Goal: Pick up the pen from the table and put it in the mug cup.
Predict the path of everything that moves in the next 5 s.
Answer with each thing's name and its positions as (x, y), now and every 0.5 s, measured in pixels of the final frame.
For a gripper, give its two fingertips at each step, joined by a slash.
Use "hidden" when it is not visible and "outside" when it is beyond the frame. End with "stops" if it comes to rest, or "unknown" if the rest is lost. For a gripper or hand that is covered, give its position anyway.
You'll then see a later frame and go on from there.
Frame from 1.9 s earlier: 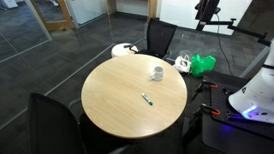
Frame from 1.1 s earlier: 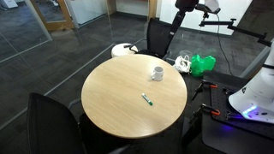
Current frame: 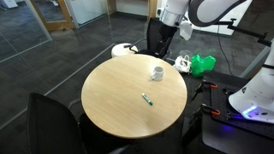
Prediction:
gripper: (160, 49)/(156, 57) (157, 57)/(153, 65) (155, 68)/(149, 75) (152, 80)/(145, 86) (148, 87)/(141, 93) (148, 88)/(141, 94) (149, 90)/(142, 96) (150, 94)/(142, 100) (150, 95)/(142, 100) (149, 96)/(141, 101) (146, 98)/(143, 100)

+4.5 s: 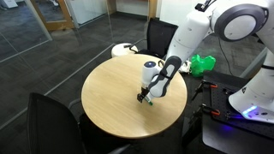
white marker pen with green cap: (147, 99) (146, 100) (144, 98) (142, 90) (143, 82) (144, 81) (145, 74) (145, 69) hidden hidden hidden
gripper: (149, 96)/(141, 101) (146, 98)/(143, 100) (143, 97)/(142, 98) (142, 88)/(140, 89) (145, 80)/(143, 81) (145, 79)/(143, 80) (146, 71)/(143, 71) (148, 65)/(146, 65) (151, 58)/(149, 58) (158, 55)/(156, 54) (163, 55)/(162, 55)

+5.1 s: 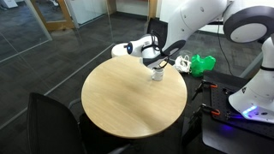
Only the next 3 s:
white marker pen with green cap: hidden (161, 61) (160, 65) (159, 69) stops
gripper: (164, 56)/(162, 55) (164, 59)/(162, 58) (162, 62)/(160, 61) (160, 64)/(157, 62) (161, 65)/(154, 62) (162, 63)/(155, 58) (165, 61)/(158, 54)

